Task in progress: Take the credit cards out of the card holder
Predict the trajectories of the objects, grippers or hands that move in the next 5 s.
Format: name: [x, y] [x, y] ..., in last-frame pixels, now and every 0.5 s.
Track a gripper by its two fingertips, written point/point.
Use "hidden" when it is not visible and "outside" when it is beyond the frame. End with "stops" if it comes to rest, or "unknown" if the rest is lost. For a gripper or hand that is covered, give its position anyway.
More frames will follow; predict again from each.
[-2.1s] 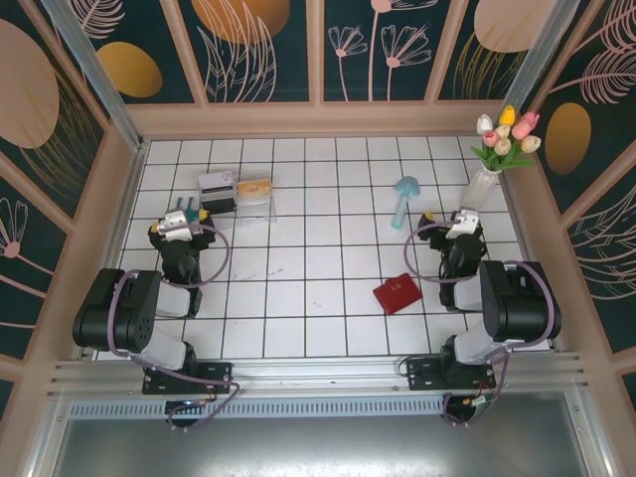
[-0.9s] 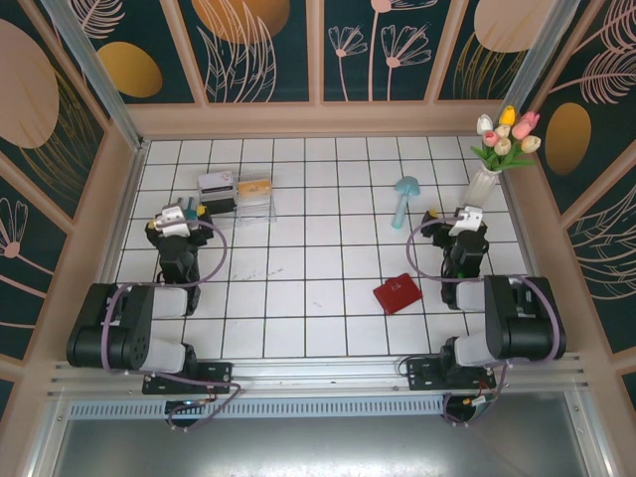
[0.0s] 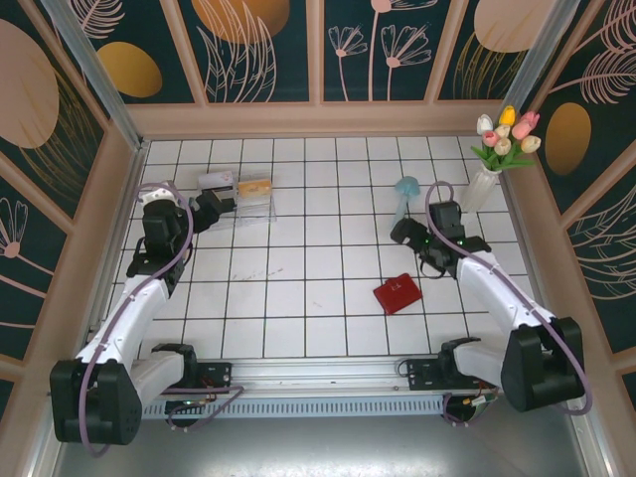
red card holder: [397, 294] [397, 294] [384, 289] [368, 283] [352, 276] [352, 276] [352, 276] [352, 276] [352, 276] [353, 277] [348, 259]
robot's left gripper: [179, 211]/[209, 196] [186, 212]/[215, 198] [201, 220]/[229, 208] [246, 232]/[270, 223] [291, 250]/[306, 246] [319, 268]/[328, 267] [333, 281]/[343, 278] [328, 276]/[339, 273] [329, 280]/[339, 278] [338, 281]/[346, 280] [340, 279]/[342, 279]
robot's right gripper: [400, 233]/[428, 252] [398, 274]/[427, 295] [389, 277]/[415, 295] [368, 272]/[396, 284] [352, 248]/[378, 259] [358, 262]/[375, 271] [357, 267]/[370, 274] stops

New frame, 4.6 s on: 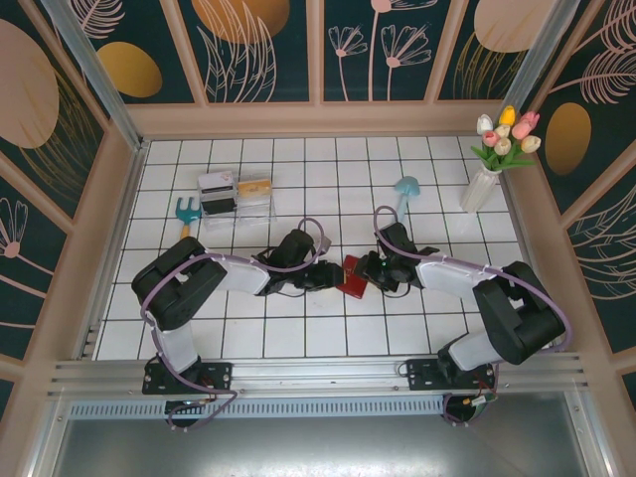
red card holder: [353, 277] [347, 255] [343, 241] hidden hidden [283, 246] [283, 246] [292, 254] [304, 264] stops
robot's left gripper: [339, 282]/[346, 280] [339, 276]/[341, 275] [311, 233]/[314, 234] [274, 245]/[277, 246] [280, 250]/[296, 254] [256, 242]/[281, 240] [261, 243]/[275, 241] [271, 253]/[279, 252] [283, 268]/[294, 265] [265, 258]/[276, 254] [258, 263]/[270, 258]
robot's right gripper: [358, 273]/[369, 279] [361, 263]/[375, 271] [372, 232]/[395, 247] [376, 232]/[399, 247] [376, 237]/[399, 253] [359, 240]/[382, 255] [335, 241]/[356, 253] [327, 237]/[348, 249] [313, 243]/[329, 249] [303, 252]/[321, 255] [302, 257]/[318, 256]

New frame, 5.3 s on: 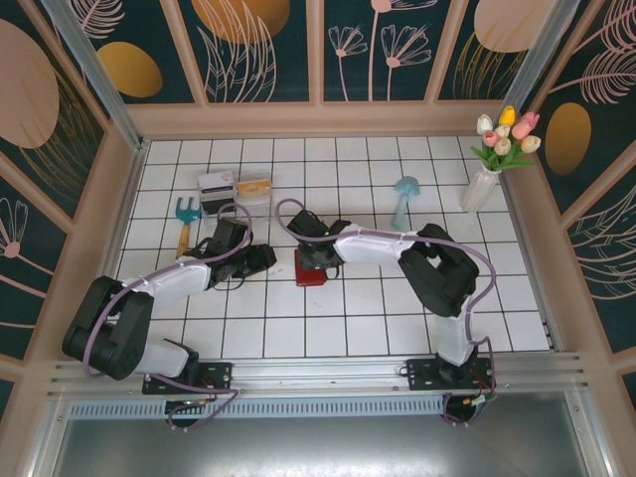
red card holder: [310, 267] [323, 274] [323, 275] [322, 274] [324, 274] [325, 263] [325, 264] [324, 264] [323, 265] stops
robot's left gripper: [259, 264]/[272, 258] [280, 264]/[294, 258] [299, 270]/[307, 266] [302, 276]/[309, 272] [310, 276]/[313, 274] [314, 264]/[314, 263] [313, 263]/[314, 263] [313, 263]/[313, 263] [313, 264]/[313, 264] [310, 265]/[311, 265] [307, 266]/[308, 266]
robot's right gripper: [309, 260]/[325, 258] [322, 263]/[336, 261] [326, 273]/[337, 273] [326, 272]/[337, 273] [327, 270]/[338, 271] [328, 253]/[340, 254] [326, 259]/[338, 261] [326, 262]/[339, 263] [324, 262]/[337, 263] [330, 261]/[341, 262] [339, 260]/[350, 262]

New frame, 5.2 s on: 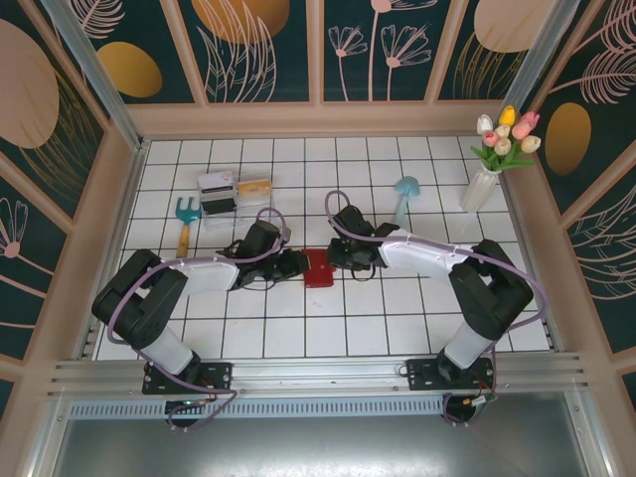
robot's left gripper: [302, 269]/[308, 266] [288, 265]/[303, 259] [265, 257]/[294, 246] [265, 247]/[290, 236] [278, 254]/[294, 247] [294, 260]/[303, 256] [298, 263]/[307, 259] [306, 258]/[314, 255] [326, 257]/[335, 253] [330, 261]/[339, 256] [330, 260]/[335, 258]
robot's right gripper: [333, 259]/[344, 260] [335, 261]/[341, 262] [336, 254]/[337, 254] [325, 245]/[326, 245] [326, 243]/[327, 243] [352, 252]/[352, 252] [356, 258]/[357, 258] [356, 258]/[357, 258] [359, 247]/[372, 252] [356, 239]/[364, 244] [338, 244]/[341, 245]

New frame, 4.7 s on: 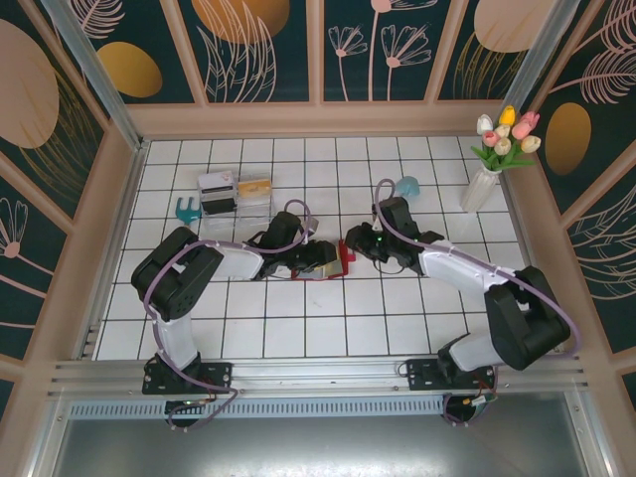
robot's left gripper: [329, 261]/[338, 257] [329, 261]/[333, 259] [329, 262]/[331, 261] [314, 245]/[317, 244] [301, 257]/[304, 257] stops
robot's right gripper: [347, 240]/[353, 244] [334, 242]/[336, 243] [330, 240]/[331, 241] [337, 249]/[338, 250] [323, 253]/[328, 255] [322, 257]/[327, 259] [323, 261]/[327, 262] [321, 260]/[324, 261] stops

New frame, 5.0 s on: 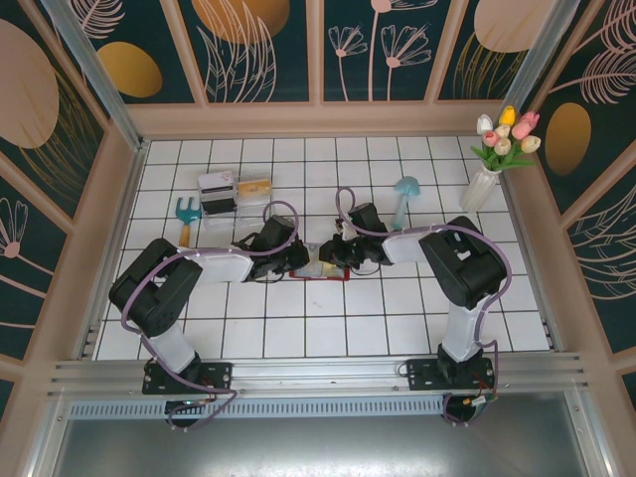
white credit card: [312, 260] [314, 260] [320, 260] [328, 260] [329, 260] [330, 258] [334, 252] [338, 247] [332, 222] [327, 214] [323, 204]
robot's left gripper: [304, 259]/[306, 258] [302, 258]/[307, 257] [302, 259]/[306, 257] [302, 259]/[306, 257] [301, 258]/[304, 257] [315, 261]/[315, 261] [316, 260]/[316, 260] [309, 255]/[317, 254] [299, 225]/[313, 220] [315, 219]/[319, 217] [318, 218]/[318, 218]
robot's right gripper: [317, 259]/[321, 261] [320, 259]/[322, 260] [325, 260]/[327, 261] [335, 260]/[336, 260] [334, 260]/[336, 260] [334, 260]/[336, 261] [329, 258]/[332, 260] [341, 252]/[342, 252] [336, 221]/[336, 221] [330, 216]/[331, 216] [330, 212]/[331, 213]

